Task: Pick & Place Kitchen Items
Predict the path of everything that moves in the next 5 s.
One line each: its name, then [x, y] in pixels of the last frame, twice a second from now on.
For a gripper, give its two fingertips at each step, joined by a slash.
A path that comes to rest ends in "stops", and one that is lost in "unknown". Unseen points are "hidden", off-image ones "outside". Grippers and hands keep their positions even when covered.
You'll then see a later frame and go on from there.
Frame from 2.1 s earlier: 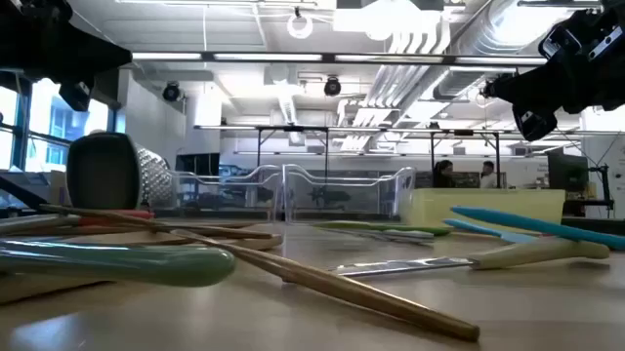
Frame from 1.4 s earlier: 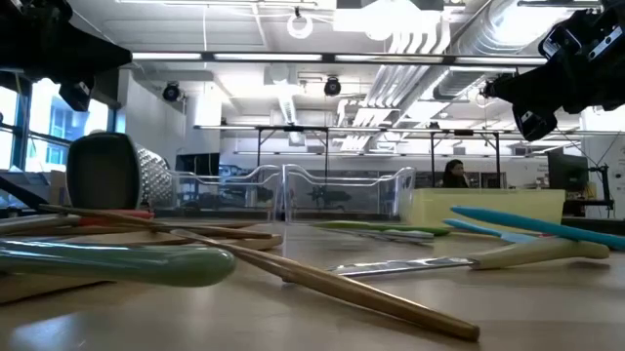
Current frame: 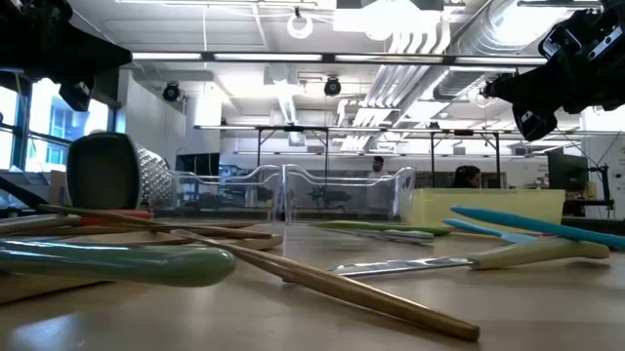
robot's left gripper: [131, 52]/[131, 52] [131, 51]/[131, 51] [131, 52]/[131, 52] [127, 4]/[127, 4] outside outside outside outside outside outside [126, 48]/[113, 44]
robot's right gripper: [492, 94]/[492, 94] [492, 94]/[492, 94] [491, 53]/[491, 53] [498, 13]/[498, 13] outside outside outside outside outside outside outside

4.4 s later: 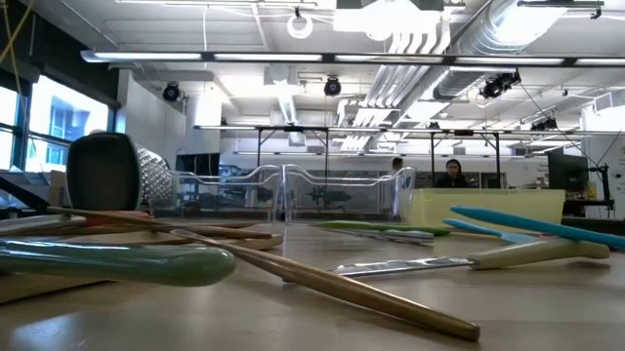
robot's left gripper: outside [126, 31]/[113, 26] [148, 68]/[137, 58] [137, 102]/[122, 98] [106, 146]/[78, 138] [121, 161]/[99, 152] [132, 163]/[112, 158] [116, 192]/[96, 190] [105, 209]/[84, 211] [110, 222]/[89, 227] [100, 230]/[96, 231]

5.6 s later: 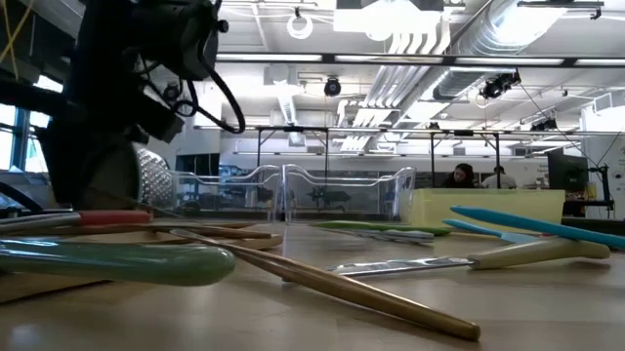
wooden chopstick: [123, 199] [198, 70] [253, 48] [244, 65] [236, 82] [233, 100] [246, 108] [261, 102] hidden hidden hidden
robot's left gripper: [71, 199]/[68, 199] [174, 73]/[172, 72] [217, 62]/[216, 62] [221, 82]/[220, 81] [224, 91]/[223, 91] [224, 111]/[223, 111] [215, 118]/[215, 118] [264, 100]/[264, 99] outside outside outside

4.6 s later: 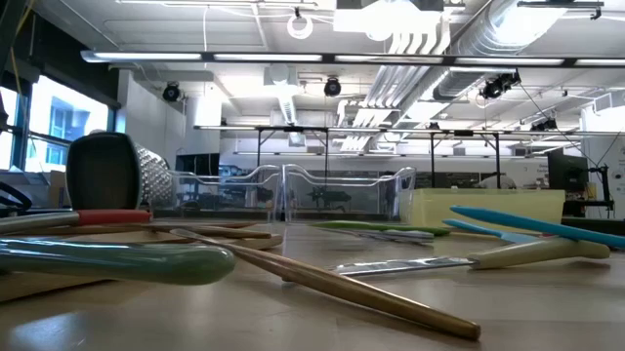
wooden chopstick: hidden hidden hidden hidden hidden hidden hidden [414, 15] [431, 65] [461, 124] [473, 172]
robot's left gripper: outside outside outside outside outside outside outside [375, 7]/outside [349, 44]/[352, 29] [311, 68]/[312, 53] [284, 80]/[283, 64]
robot's right gripper: outside outside outside outside outside outside outside outside [426, 60]/[426, 60] [463, 131]/[463, 130] [473, 178]/[472, 178]

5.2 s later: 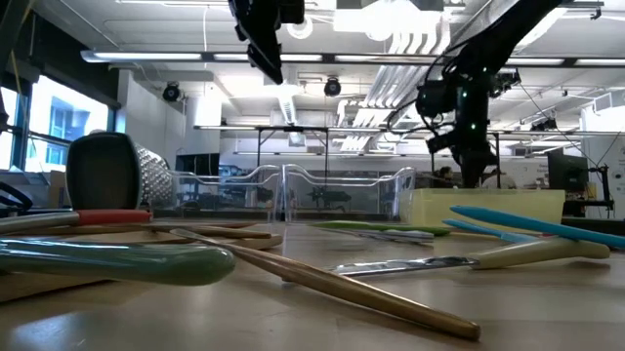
robot's left gripper: [281, 81]/[278, 66] [280, 82]/[278, 66] [283, 81]/[281, 66] [285, 80]/[284, 65] [273, 84]/[269, 68] [226, 92]/[226, 77] [208, 70]/[219, 47] [166, 23]/outside outside outside outside
robot's right gripper: [471, 191]/[471, 191] [478, 209]/[478, 209] [478, 211]/[478, 210] [477, 196]/[480, 189] [448, 126]/[455, 129] [451, 50]/[448, 67] [450, 53]/[447, 70] [447, 49]/[444, 66] [437, 34]/[433, 55] [418, 11]/[414, 38] outside

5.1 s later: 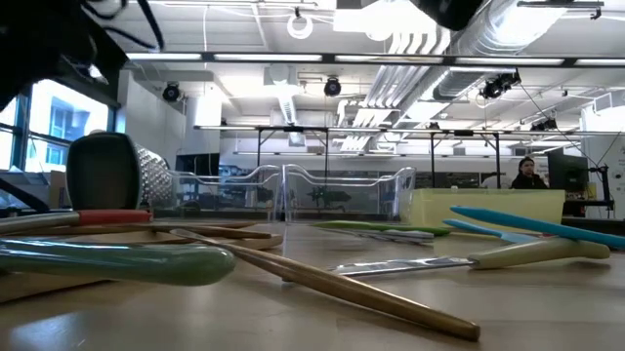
red slotted spoon with steel handle: [64, 220] [64, 220] [64, 220] [71, 221] [74, 221] [78, 219] [85, 216] [90, 210] [104, 148] [119, 79] hidden
robot's left gripper: outside outside outside/[0, 213] outside/[1, 238] outside/[17, 242] outside outside [12, 225]/[18, 227] [80, 142]/[83, 142] [148, 74]/[152, 73] outside

